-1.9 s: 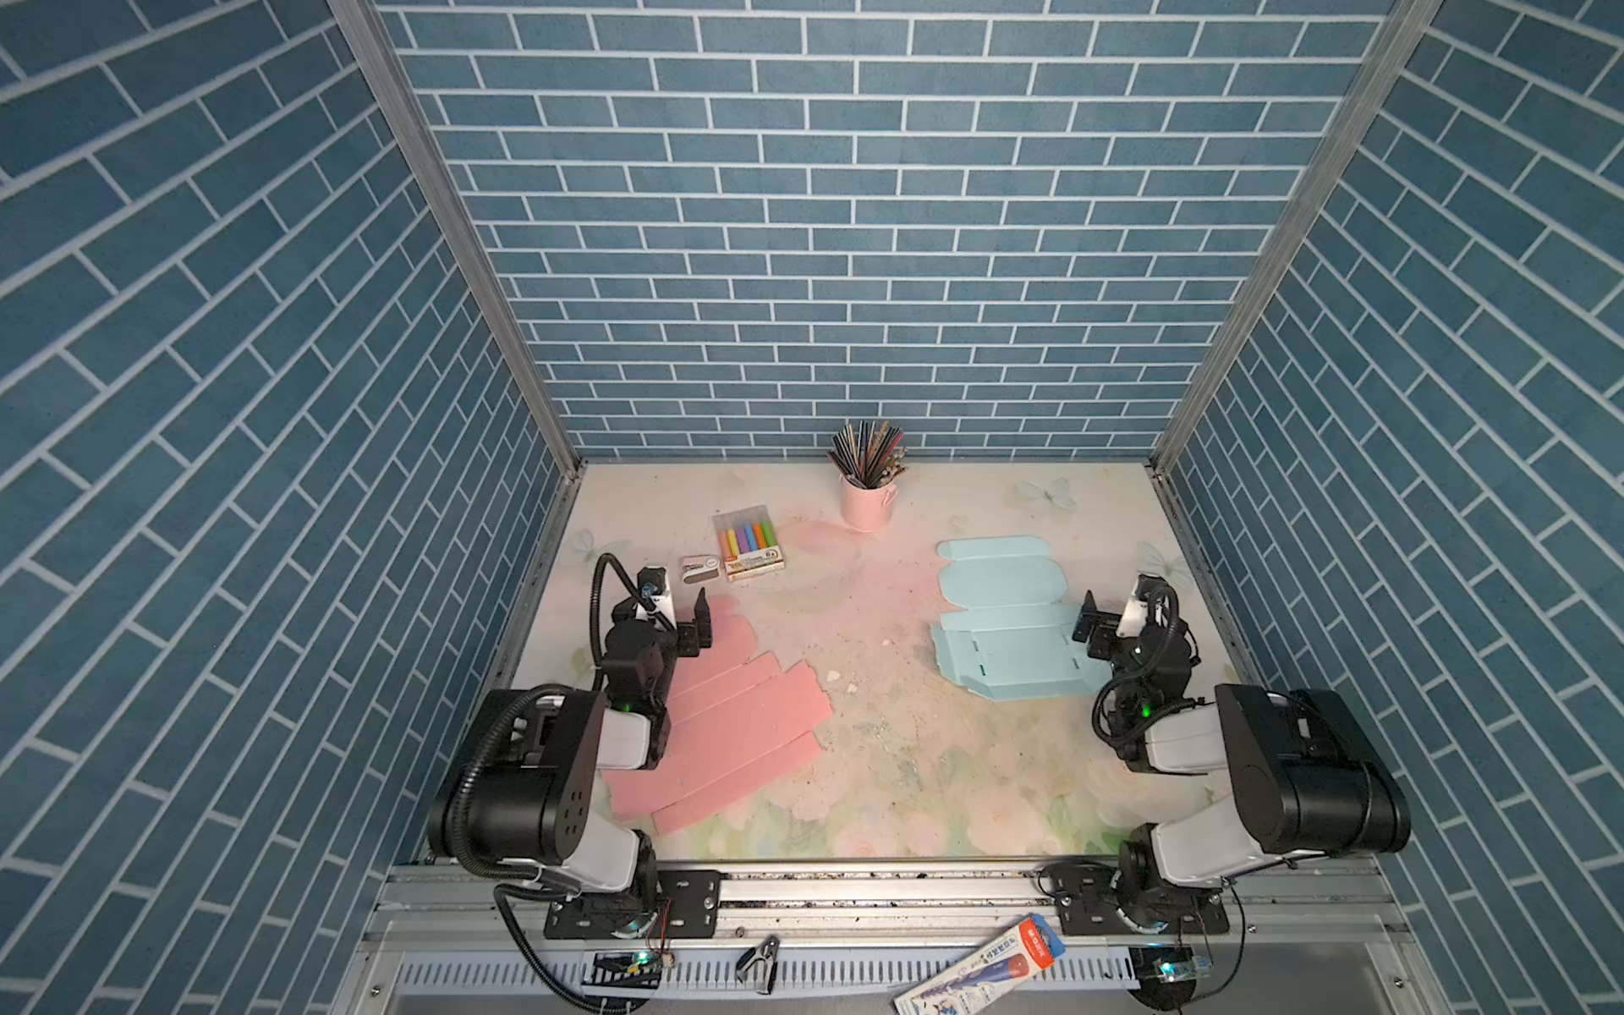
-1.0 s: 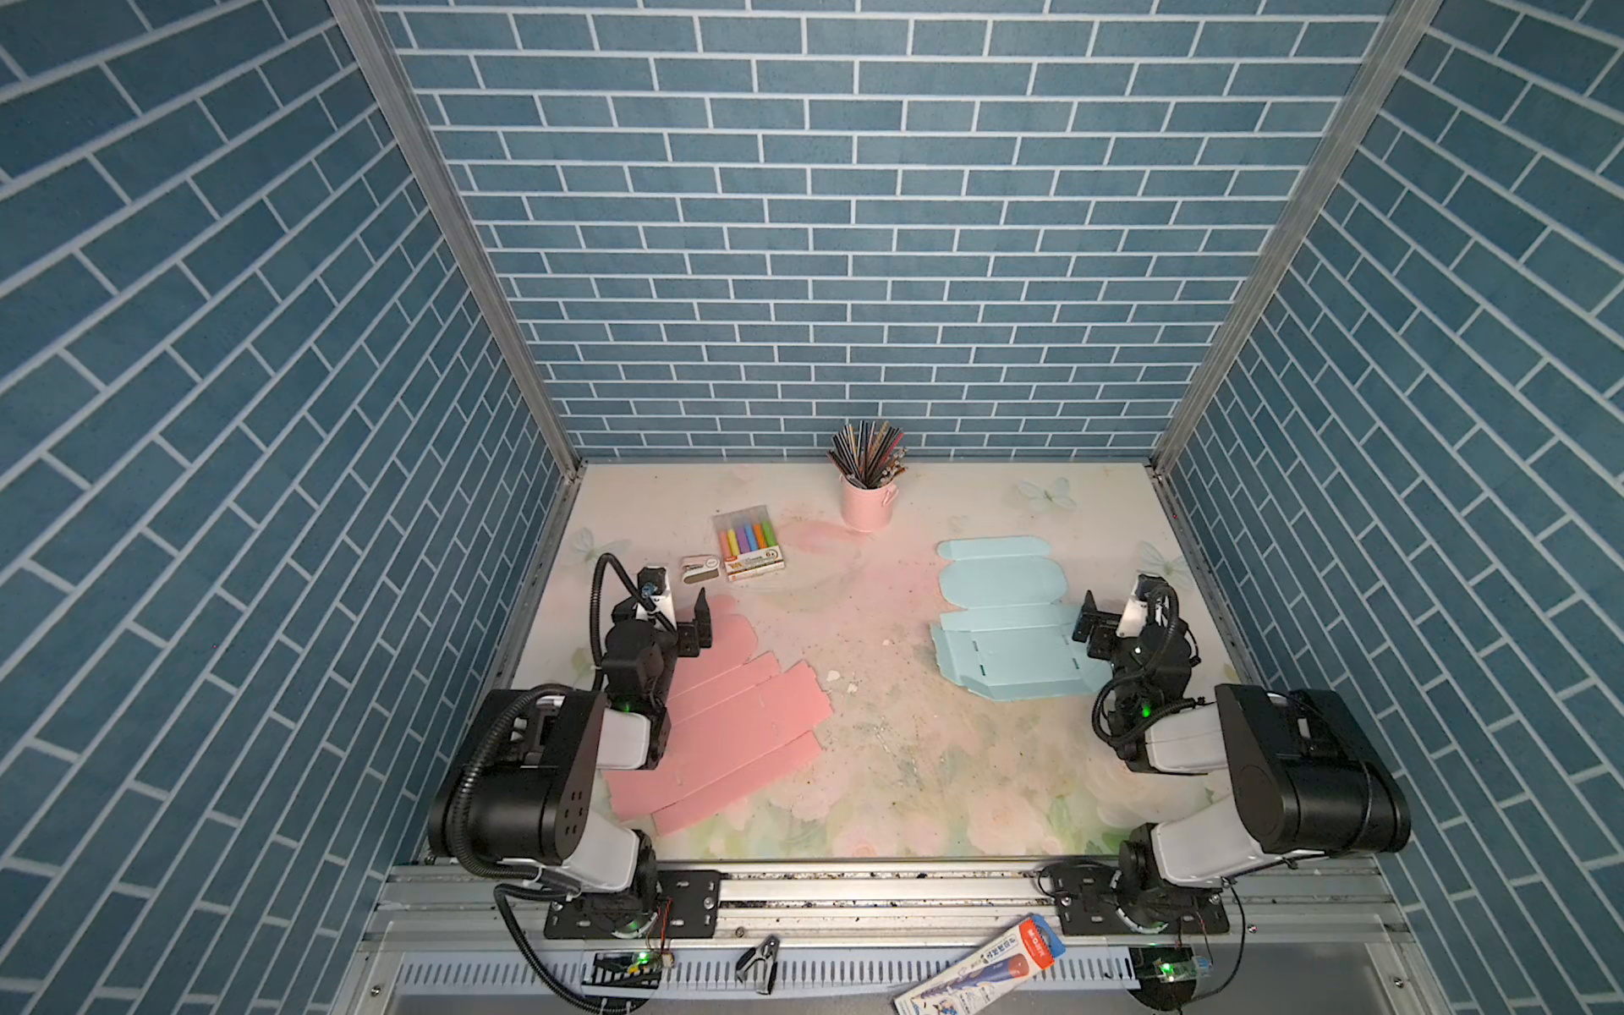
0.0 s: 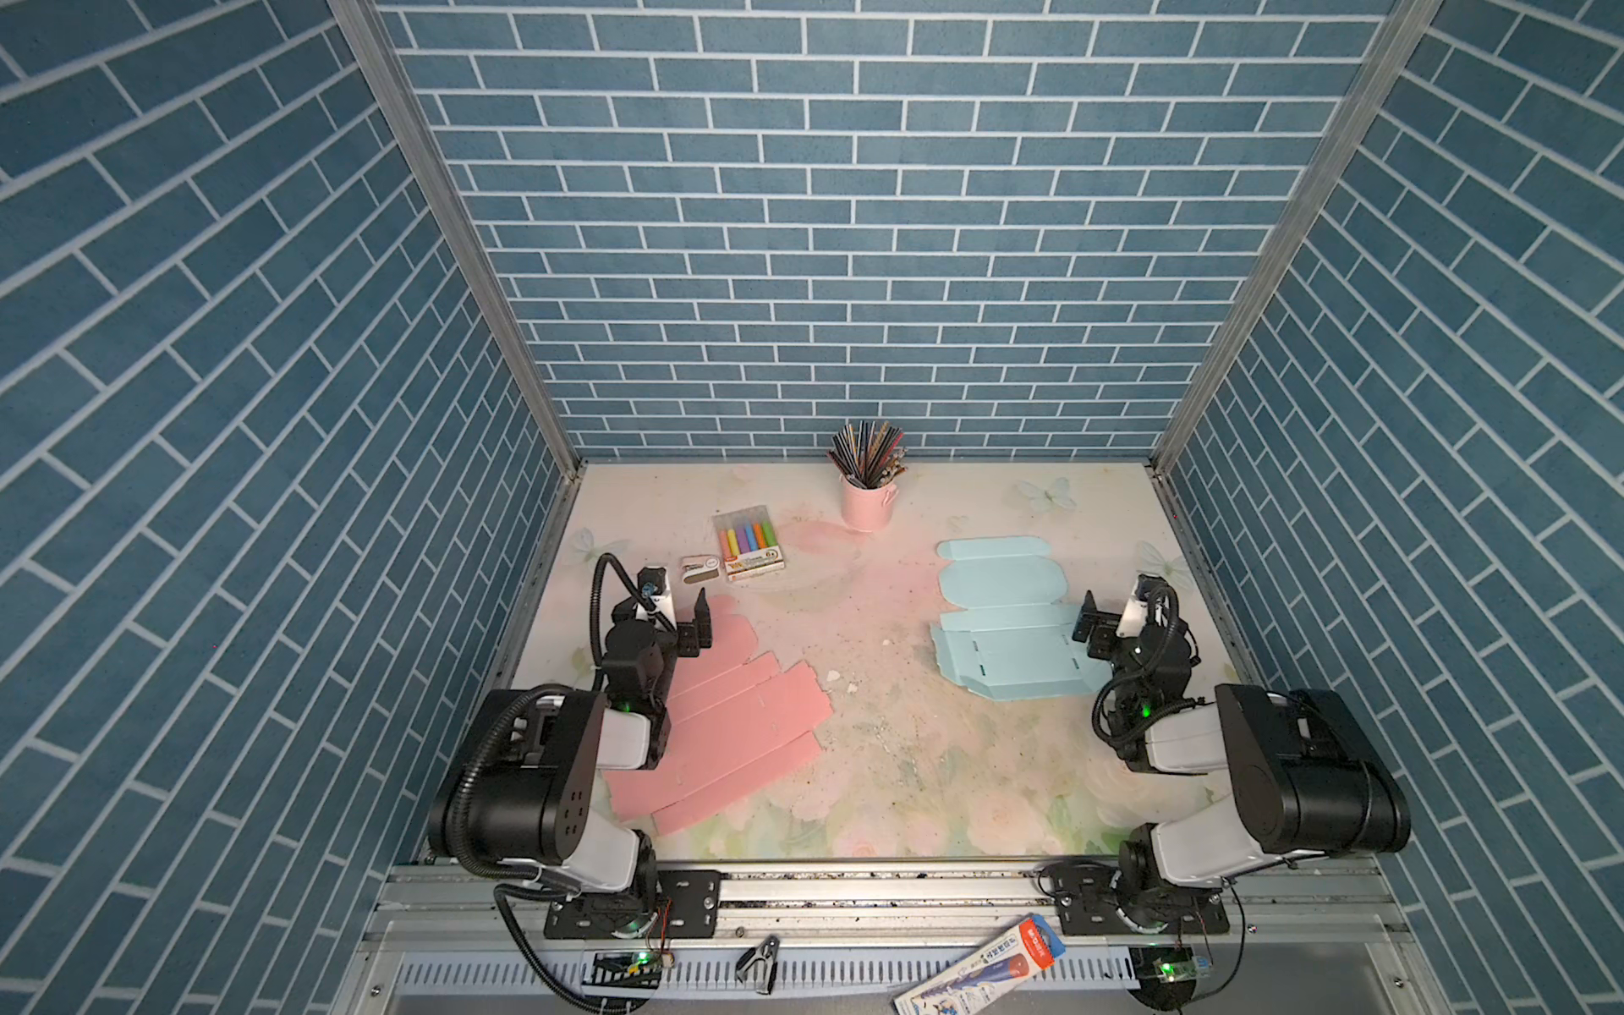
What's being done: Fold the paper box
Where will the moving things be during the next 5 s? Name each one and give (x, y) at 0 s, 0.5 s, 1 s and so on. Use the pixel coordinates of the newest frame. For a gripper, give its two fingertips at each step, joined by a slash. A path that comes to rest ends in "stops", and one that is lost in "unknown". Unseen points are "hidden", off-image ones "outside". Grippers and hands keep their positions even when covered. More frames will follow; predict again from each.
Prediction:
robot's left gripper: (647, 590)/(702, 592) (647, 590)/(702, 592) (647, 590)/(702, 592) (647, 590)/(702, 592) (647, 590)/(702, 592) (642, 571)/(699, 572) (723, 552)/(776, 551) (857, 630)/(902, 632) (889, 635)/(931, 639) stops
robot's right gripper: (1090, 595)/(1155, 605) (1090, 595)/(1155, 605) (1090, 595)/(1155, 605) (1090, 595)/(1155, 605) (1090, 595)/(1155, 605) (1091, 578)/(1157, 588) (1038, 564)/(1099, 574) (999, 644)/(1054, 658) (1010, 695)/(1055, 727) (1030, 679)/(1064, 716) (1051, 680)/(1070, 705)

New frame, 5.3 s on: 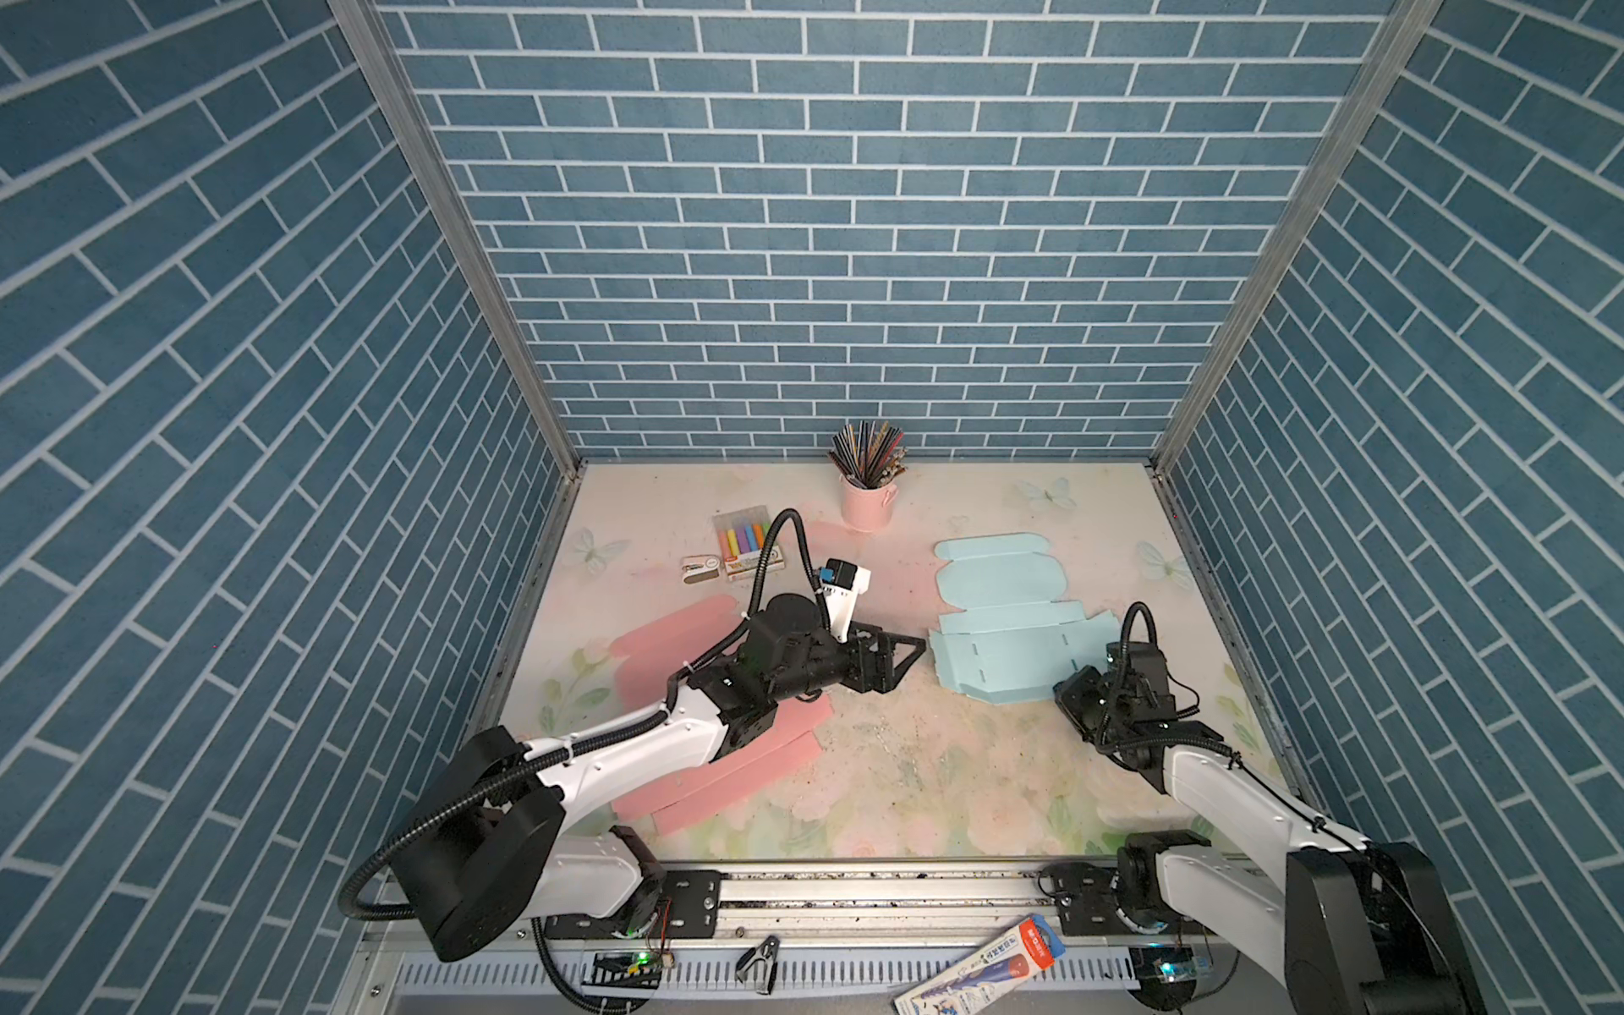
light blue paper box: (1015, 624) (982, 652) (959, 672) (940, 685) (941, 685) (941, 685) (951, 673) (952, 663) (934, 679) stops
robot's left gripper: (884, 632)/(924, 645) (884, 636)/(923, 649) (866, 639)/(908, 651) (859, 650)/(901, 662) (858, 653)/(900, 664) (856, 657)/(898, 668) (860, 660)/(898, 670) (898, 637)/(910, 640) (931, 593)/(932, 593) (930, 564)/(930, 564) (940, 594)/(940, 594)
robot's right gripper: (1057, 687)/(1065, 699) (1063, 682)/(1064, 683) (1035, 682)/(1037, 683) (1017, 660)/(1021, 661) (1006, 688)/(1025, 694) (1011, 684)/(1023, 689) (1026, 682)/(1027, 683) (1021, 636)/(1023, 635) (999, 639)/(1000, 638) stops

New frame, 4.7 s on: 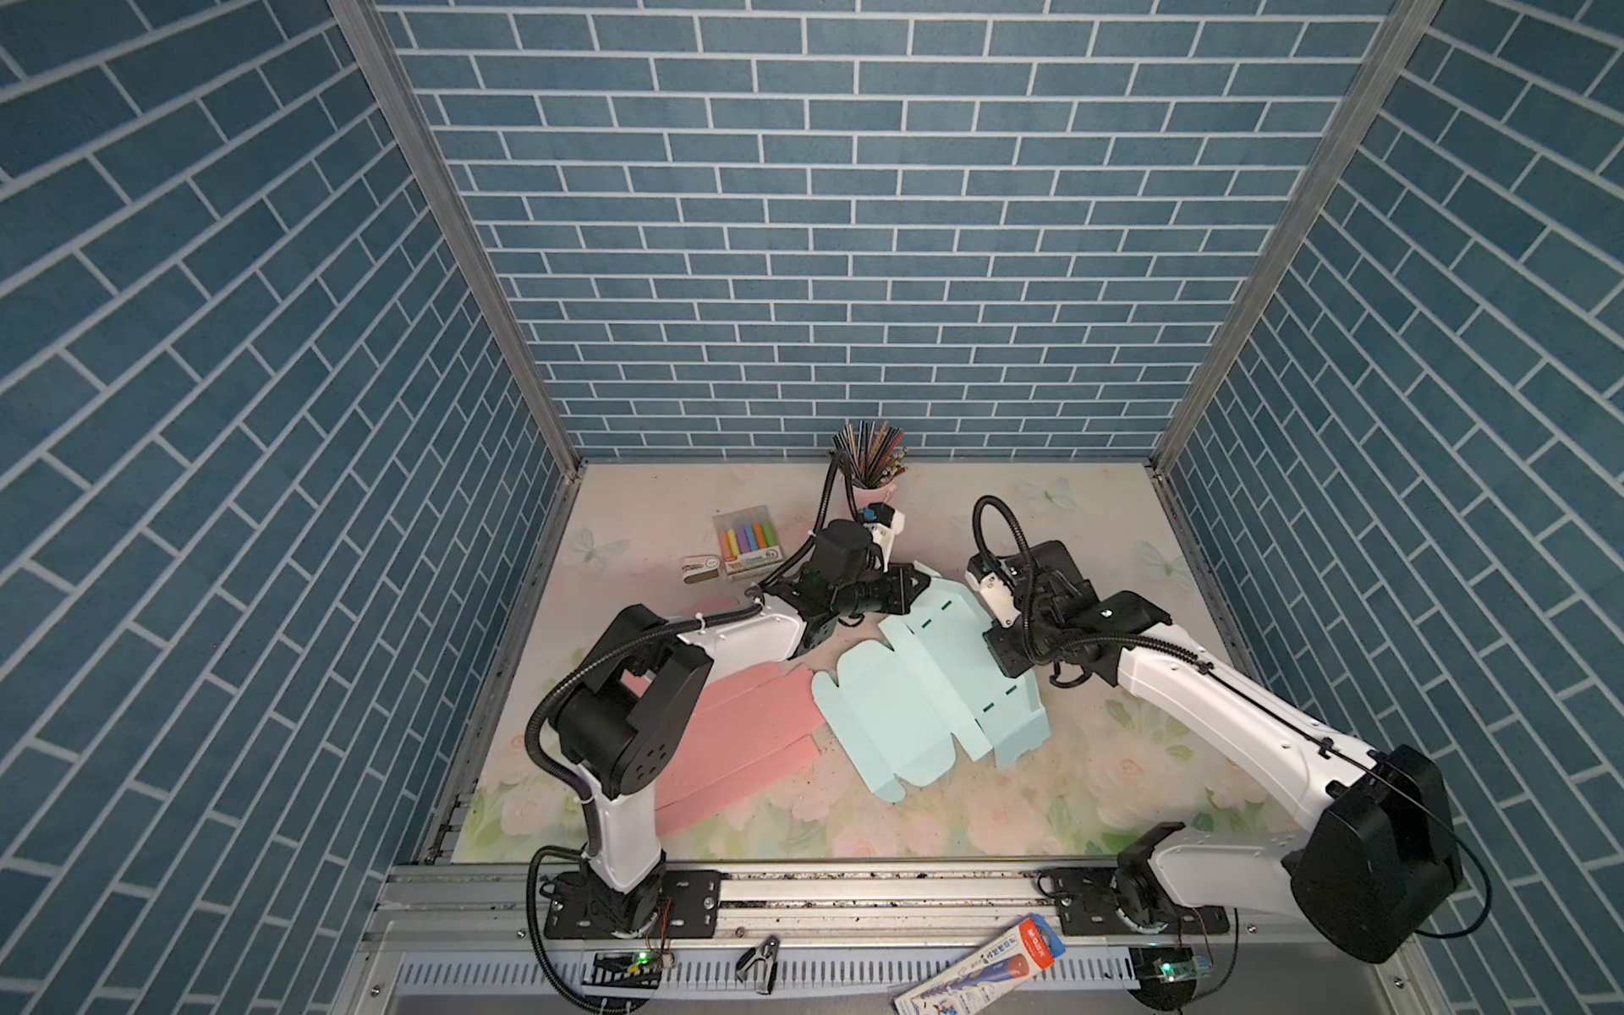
robot's left gripper: (929, 578)/(929, 579) (945, 605)/(945, 605) (869, 607)/(869, 607) (855, 612)/(856, 612) (890, 634)/(891, 634) (911, 593)/(911, 593) (866, 620)/(866, 620) (870, 639)/(871, 639) (880, 657)/(880, 657) (900, 680)/(901, 680) (856, 631)/(857, 632)

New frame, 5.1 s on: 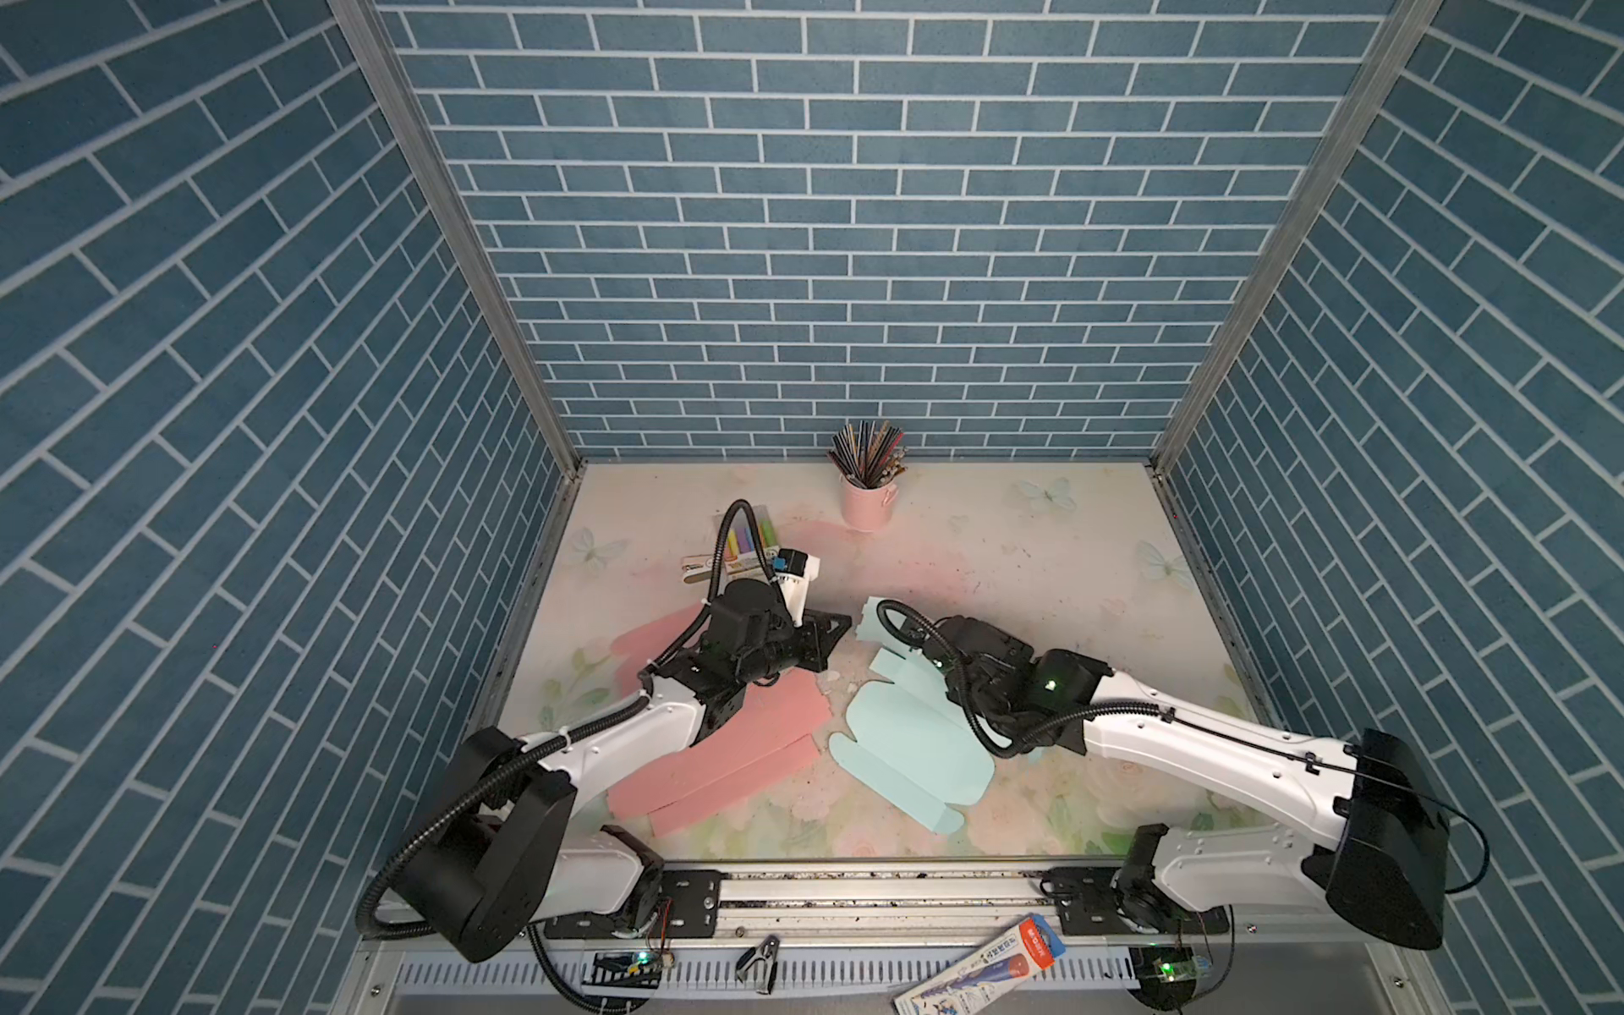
light blue paper box: (936, 716) (941, 718) (945, 723) (949, 728) (954, 731) (952, 731) (954, 734) (954, 737) (950, 739) (937, 743) (924, 749)
robot's left gripper: (850, 621)/(850, 621) (842, 603)/(843, 603) (873, 623)/(875, 624) (880, 650)/(883, 651) (879, 681)/(886, 684) (875, 679)/(888, 687) (887, 680)/(903, 694) (885, 687)/(902, 702) (886, 683)/(903, 698) (887, 678)/(897, 687) (889, 678)/(893, 681)
robot's right gripper: (973, 648)/(974, 647) (963, 650)/(963, 648) (964, 650)/(964, 649) (965, 650)/(965, 648) (963, 653)/(963, 651) (957, 659)/(957, 658) (959, 666)/(959, 664) (958, 665)/(958, 663) (954, 671)/(954, 669) (944, 674)/(944, 673) (937, 694)/(938, 682)

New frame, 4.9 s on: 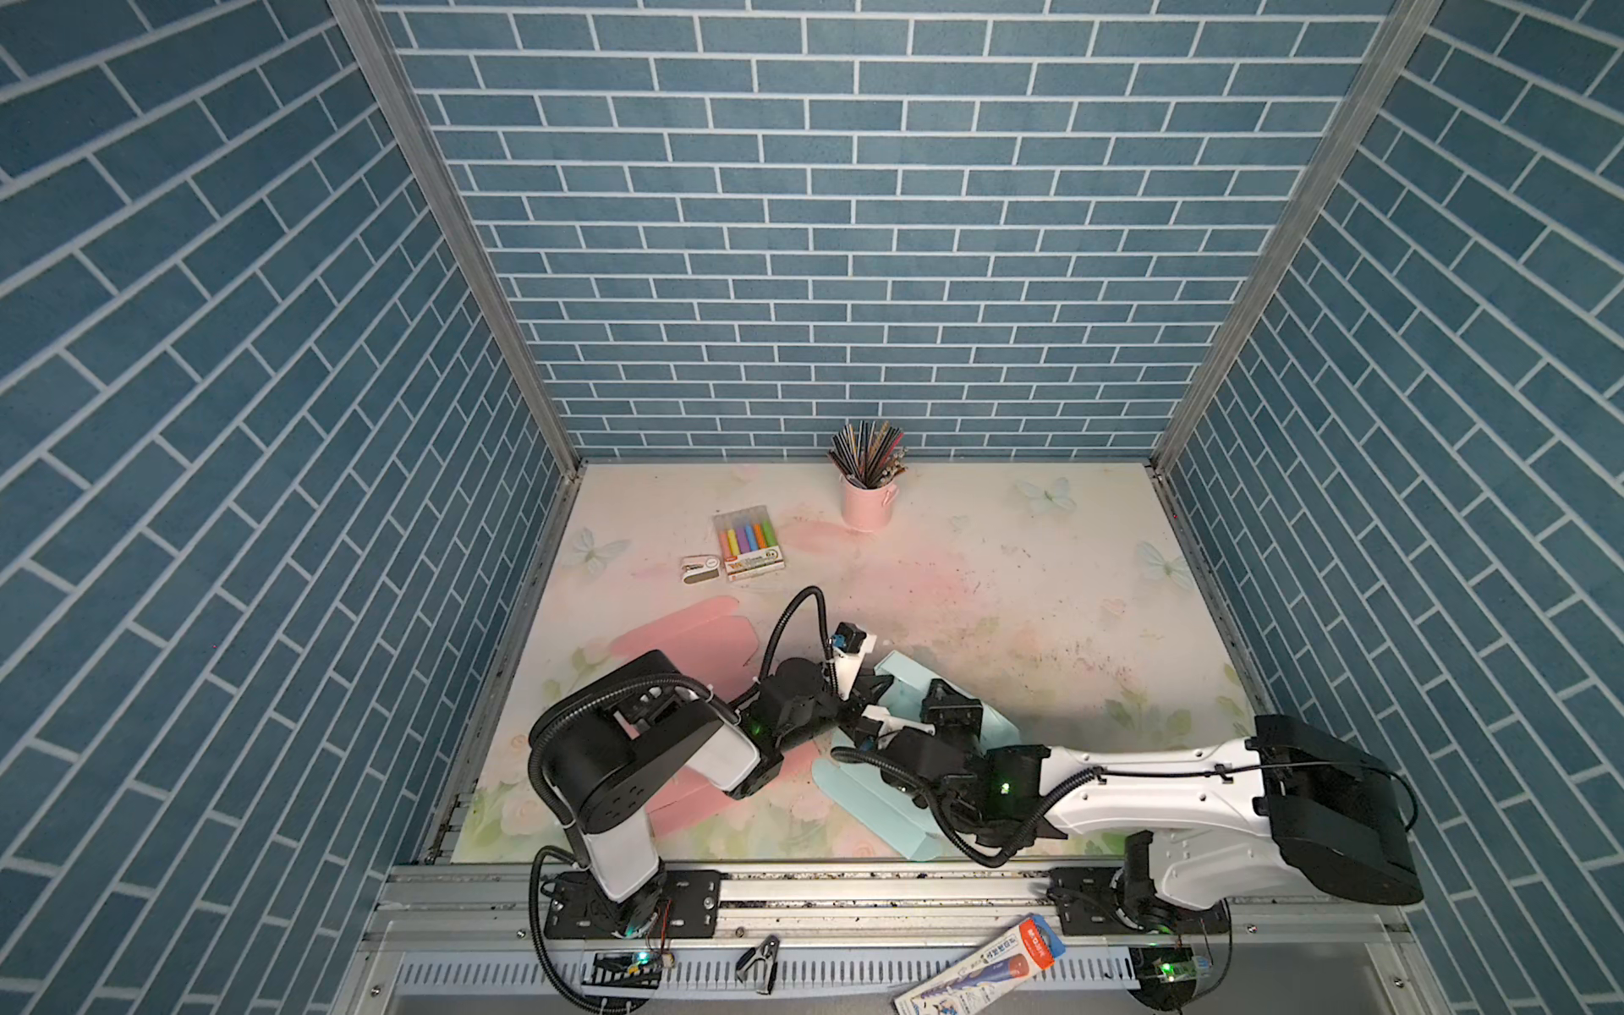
robot's left gripper: (888, 677)/(893, 681) (892, 678)/(896, 681) (904, 682)/(908, 685) (908, 686)/(912, 689) (909, 689)/(916, 695) (912, 691)/(915, 693) stops
robot's right gripper: (937, 688)/(938, 681) (934, 699)/(945, 671) (950, 647)/(983, 627) (949, 683)/(974, 677) (932, 694)/(950, 691) (935, 707)/(951, 706) (942, 709)/(956, 710) (948, 704)/(962, 704) stops

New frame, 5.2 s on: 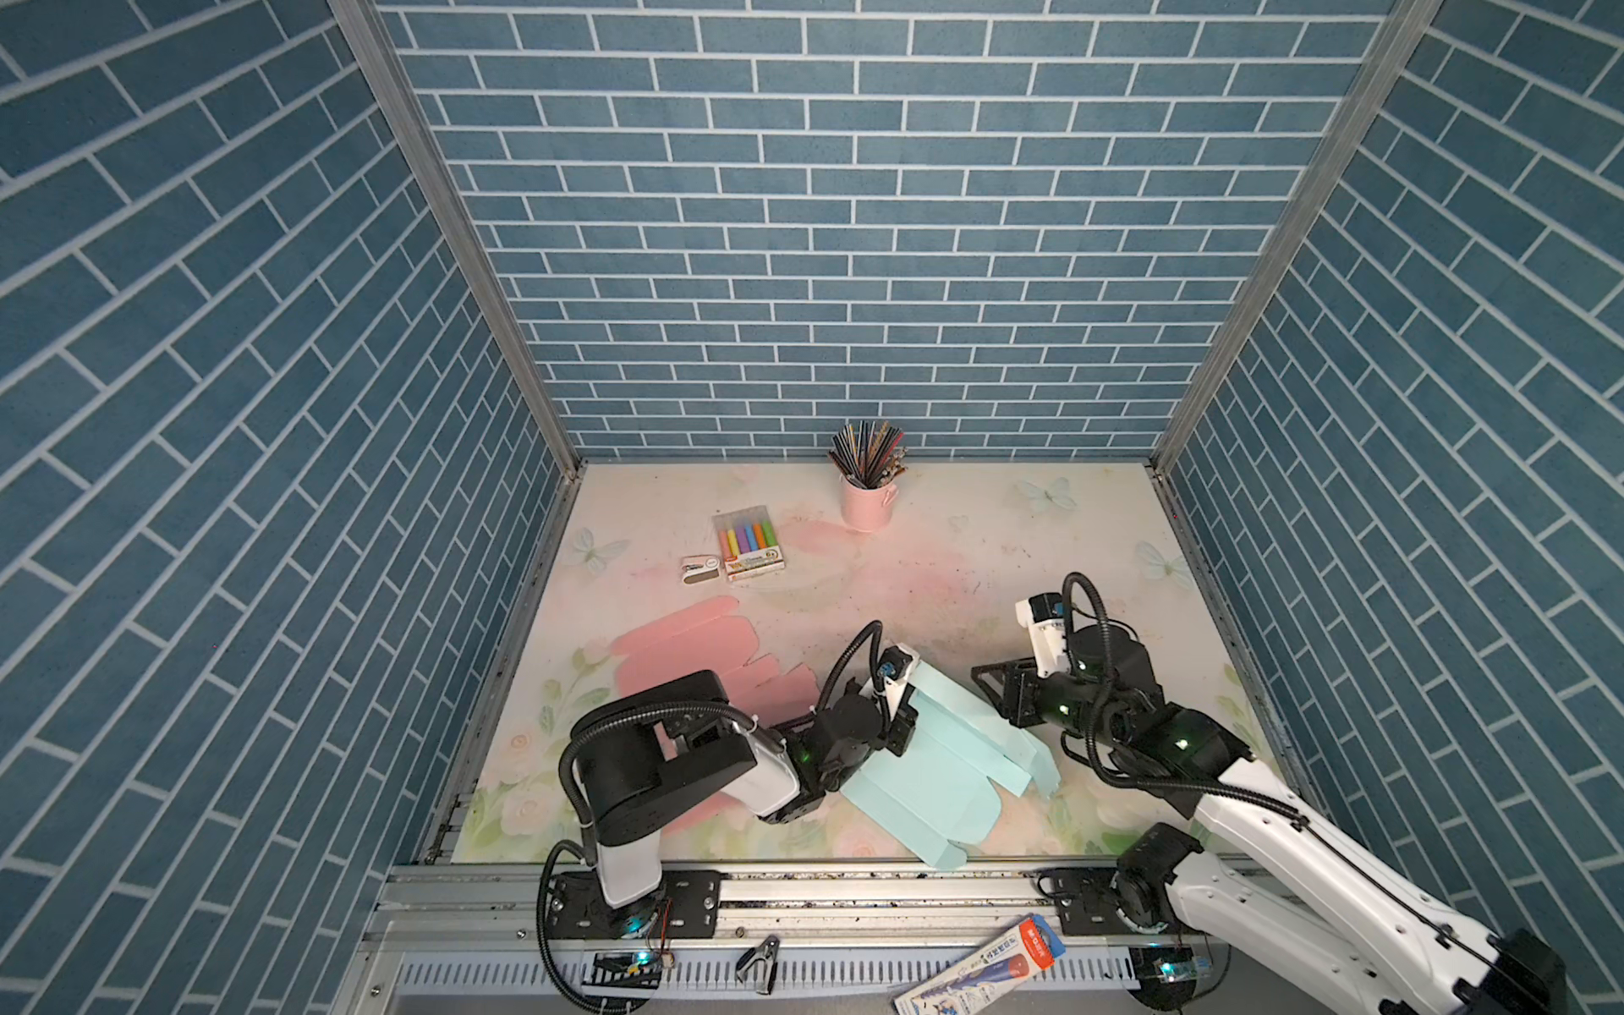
light blue paper box: (944, 756) (929, 731) (926, 725) (922, 714) (916, 699) (906, 670) (906, 681) (908, 688) (908, 688) (901, 692) (865, 683)
robot's left gripper: (914, 677)/(917, 680) (881, 656)/(884, 657) (876, 650)/(879, 651) (879, 644)/(883, 645) (866, 636)/(869, 637) (842, 608)/(844, 608) (846, 613)/(849, 613) (850, 619)/(853, 620) (854, 623)/(857, 623) (842, 630)/(845, 630) (814, 623)/(817, 623)
robot's right gripper: (972, 674)/(989, 672) (993, 684)/(994, 683) (996, 691)/(998, 691) (981, 675)/(982, 675) (984, 661)/(985, 660) (1006, 675)/(1006, 675) (995, 676)/(996, 676) (978, 672)/(979, 672) (967, 668)/(968, 667) (971, 678)/(977, 673) (996, 684)/(1015, 665)

